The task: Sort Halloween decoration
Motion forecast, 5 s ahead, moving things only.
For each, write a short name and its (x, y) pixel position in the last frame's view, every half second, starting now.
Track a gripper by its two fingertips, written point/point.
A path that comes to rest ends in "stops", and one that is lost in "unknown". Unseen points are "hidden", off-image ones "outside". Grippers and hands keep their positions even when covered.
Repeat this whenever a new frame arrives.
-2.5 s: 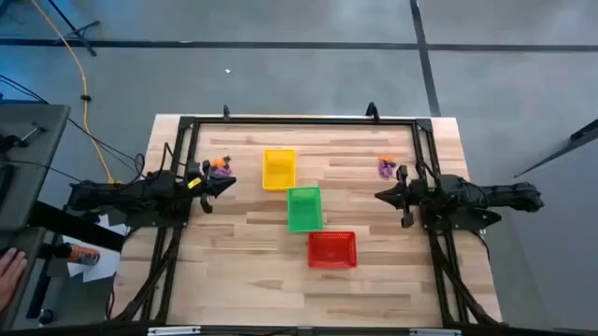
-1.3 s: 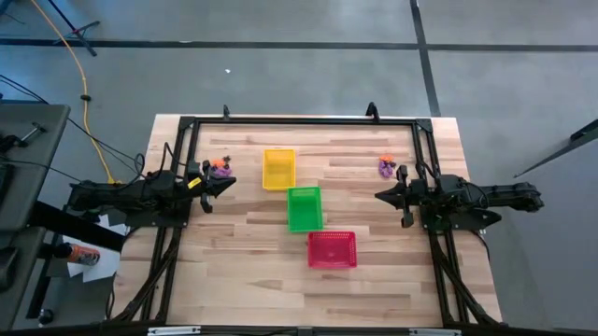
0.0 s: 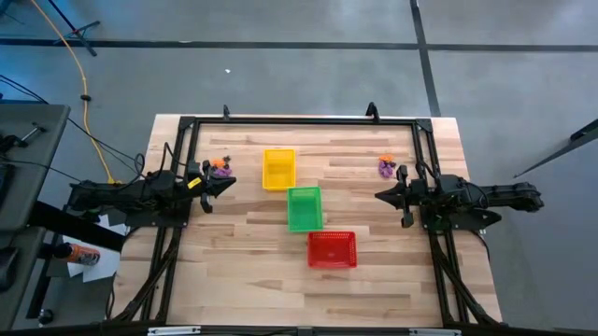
robot's right gripper: (375, 196)/(375, 196) (375, 196)/(375, 196) (375, 196)/(375, 196) (375, 196)/(375, 196) (375, 196)/(375, 196) (375, 196)/(375, 196) (375, 196)/(375, 196) (375, 196)/(375, 196) (375, 196)/(375, 196) (384, 182)/(384, 182) (380, 148)/(380, 148)

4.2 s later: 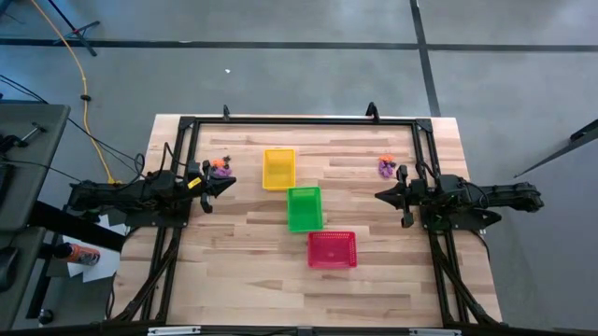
small purple decoration: (385, 172) (385, 172) hidden hidden (385, 172) (385, 172) hidden (367, 187) stops
robot's right gripper: (375, 196)/(375, 196) (419, 144)/(419, 144) (381, 167)/(384, 166) (378, 178)/(388, 174) (376, 177)/(385, 171) (377, 181)/(385, 174) (383, 179)/(383, 178) (374, 181)/(374, 181) (330, 177)/(330, 177) (364, 187)/(368, 186) (365, 185)/(376, 188)

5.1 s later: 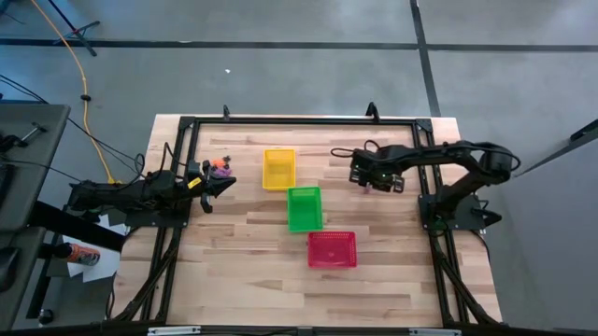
small purple decoration: (367, 189) hidden hidden (342, 163) (328, 171) (328, 171) (327, 167) (326, 166) (313, 167) (282, 165) hidden
robot's left gripper: (236, 181)/(236, 181) (236, 181)/(236, 181) (236, 181)/(236, 181) (236, 181)/(236, 181) (236, 180)/(236, 180) (235, 177)/(235, 178) (233, 146)/(235, 152) (256, 143)/(261, 156) (235, 127)/(237, 138) stops
robot's right gripper: (365, 186)/(375, 189) (366, 189)/(373, 190) (371, 187)/(372, 187) (341, 166)/(341, 166) (327, 173)/(327, 173) (327, 174)/(327, 174) (326, 169)/(326, 169) (326, 168)/(326, 168) (309, 171)/(309, 171) (278, 168)/(278, 167) (275, 170)/(275, 169)

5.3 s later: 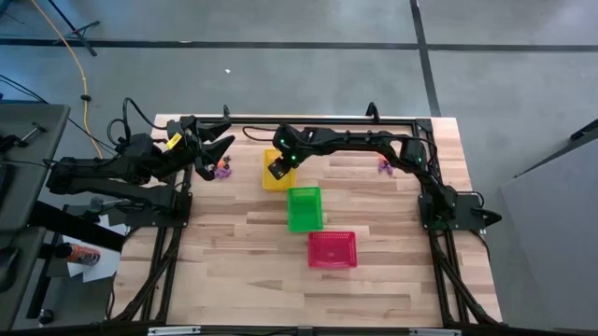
robot's left gripper: (231, 124)/(235, 136) (231, 124)/(235, 136) (238, 132)/(242, 145) (260, 157)/(260, 171) (256, 150)/(260, 161) (217, 160)/(227, 167) (225, 165)/(234, 173) (224, 169)/(232, 177) (227, 170)/(233, 176) (227, 172)/(230, 175) (236, 166)/(236, 166)
robot's right gripper: (277, 171)/(280, 168) (279, 164)/(284, 156) (314, 153)/(318, 143) (334, 163)/(334, 149) (334, 160)/(334, 146) stops

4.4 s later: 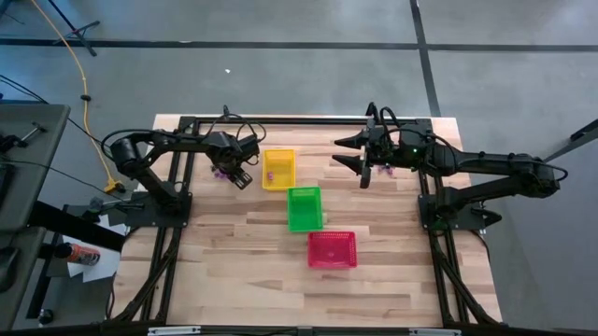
small purple decoration: hidden hidden (277, 159) (279, 161) (289, 169) (290, 166) (289, 167) (285, 174) (278, 184) stops
small black decoration: hidden hidden (280, 151) (283, 153) (293, 163) (292, 161) (292, 161) (297, 157) (306, 147) (306, 163) (306, 178)
robot's left gripper: (228, 171)/(232, 176) (231, 170)/(231, 170) (275, 141)/(275, 141) (280, 164)/(280, 164) (290, 169)/(290, 170) (290, 167)/(290, 168) (290, 168)/(290, 169) (289, 165)/(289, 166) (281, 158)/(282, 165) (276, 154)/(277, 160) (263, 141)/(265, 147)
robot's right gripper: (333, 156)/(335, 143) (333, 156)/(335, 143) (333, 154)/(335, 141) (333, 155)/(334, 143) (297, 158)/(300, 154) (292, 161)/(297, 159) (293, 160)/(295, 160) (294, 160)/(294, 160) (312, 144)/(312, 144) (339, 140)/(339, 140) (320, 165)/(320, 165)

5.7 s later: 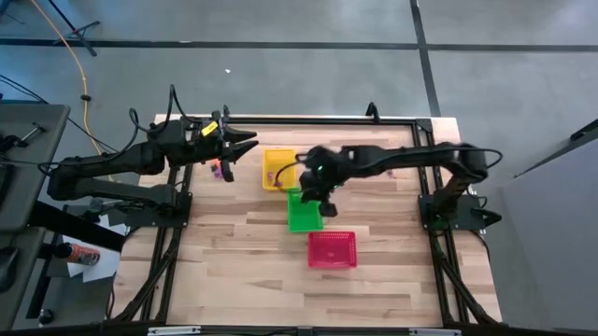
robot's right gripper: (303, 201)/(303, 201) (304, 208)/(304, 208) (303, 208)/(303, 208) (306, 211)/(303, 201) (338, 188)/(339, 177) (340, 164)/(341, 155) (340, 161)/(341, 151) (376, 156)/(386, 154) (376, 166)/(386, 165) (373, 168)/(383, 168) (377, 169)/(378, 169)

